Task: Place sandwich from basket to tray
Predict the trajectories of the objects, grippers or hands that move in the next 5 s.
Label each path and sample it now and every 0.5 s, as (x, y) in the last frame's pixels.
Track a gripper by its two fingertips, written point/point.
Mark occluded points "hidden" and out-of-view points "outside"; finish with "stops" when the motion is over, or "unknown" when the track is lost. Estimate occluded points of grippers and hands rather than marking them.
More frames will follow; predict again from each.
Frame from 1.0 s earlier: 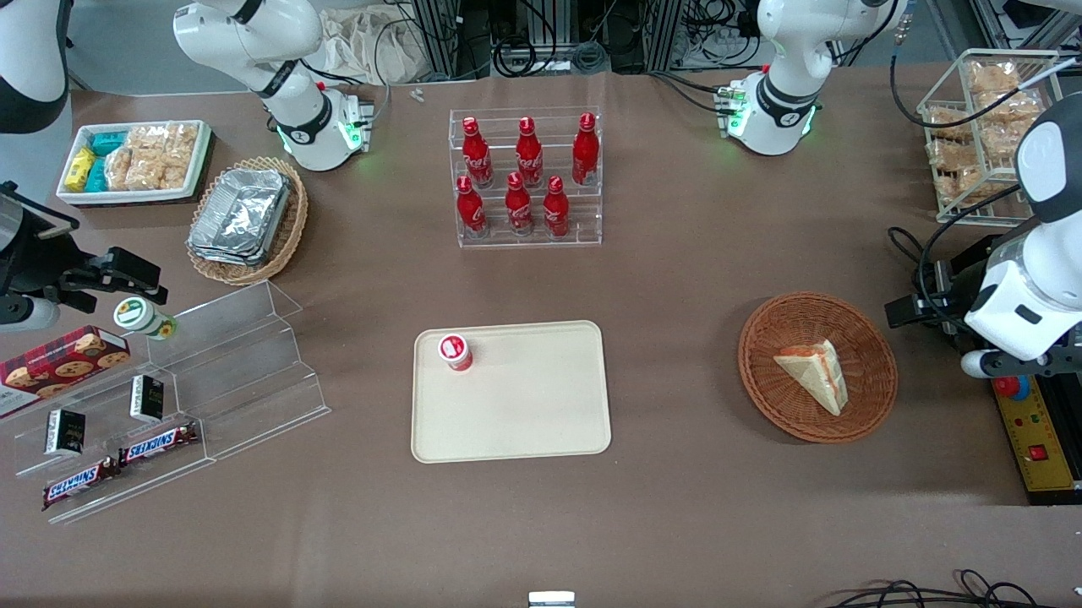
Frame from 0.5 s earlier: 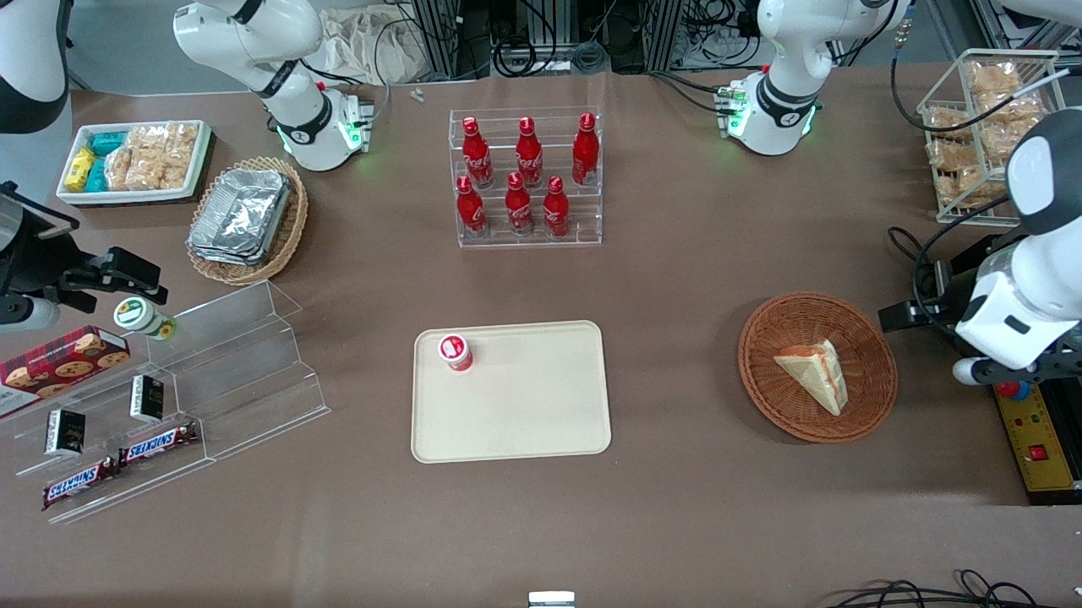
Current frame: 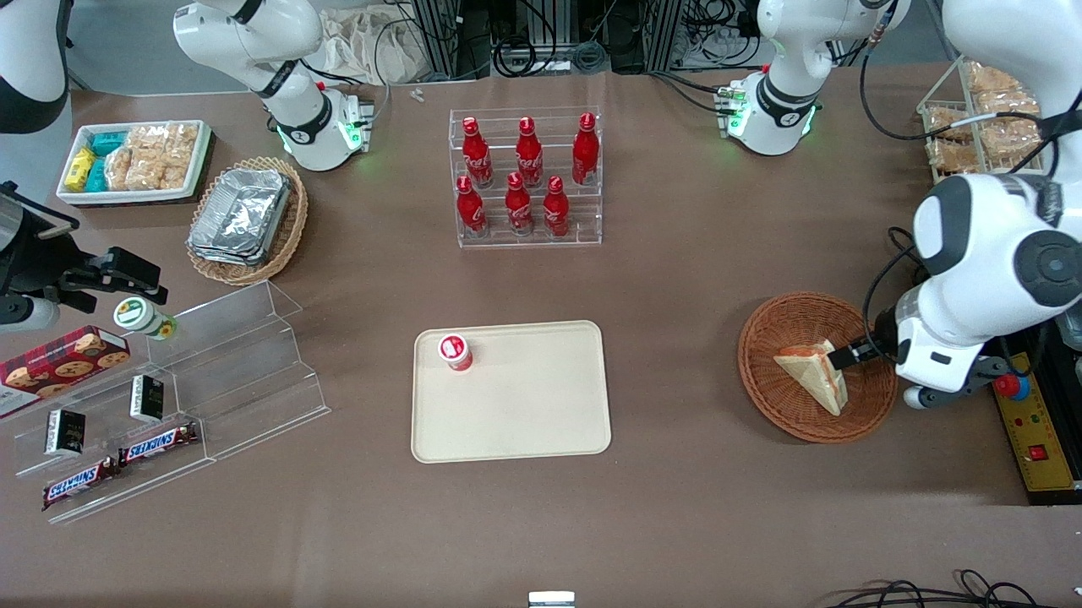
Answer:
wrapped triangular sandwich: (815, 373) (815, 373) (815, 373) (815, 373) (815, 374) (815, 377) (829, 376) (863, 360) (838, 353) (740, 359) (669, 373)
gripper: (838, 361)/(885, 340) (817, 372)/(853, 344) (814, 372)/(847, 343) (810, 384)/(840, 354) (810, 382)/(829, 362) (814, 377)/(823, 368) (828, 370)/(834, 367) (868, 353)/(875, 350) (855, 343)/(864, 341) (730, 337)/(739, 336) (634, 373)/(642, 372)

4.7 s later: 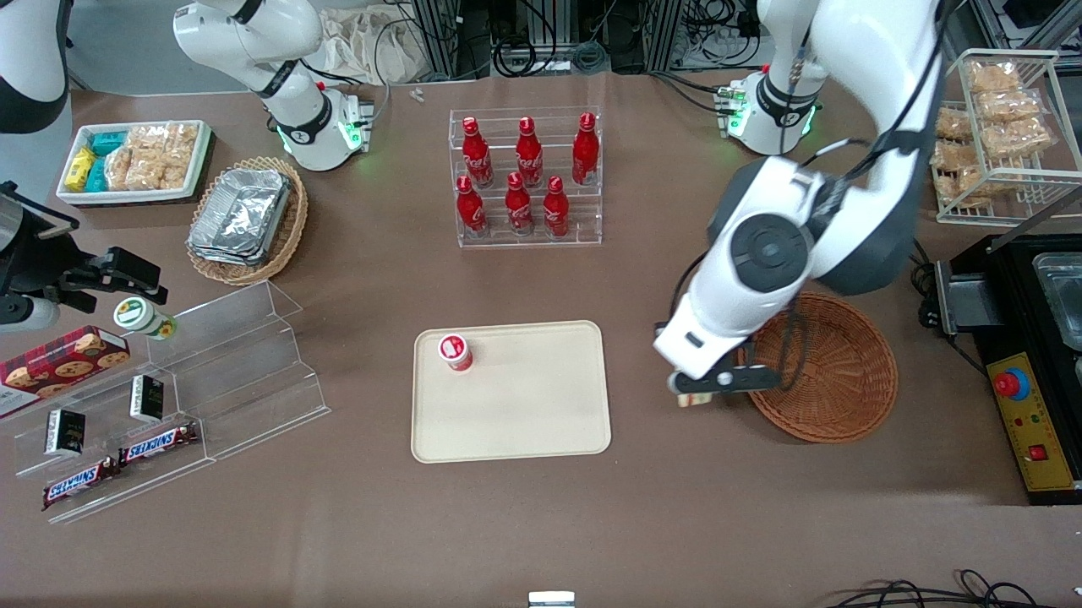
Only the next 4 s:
wrapped triangular sandwich: (697, 363) (653, 378) (610, 393) (584, 398) stops
gripper: (684, 349)/(693, 349) (611, 377)/(619, 377) (587, 388)/(594, 387) (575, 389)/(584, 388) (559, 389)/(593, 384) (583, 391)/(632, 381) (690, 363)/(748, 352) (814, 321)/(876, 315) (890, 304)/(953, 299)

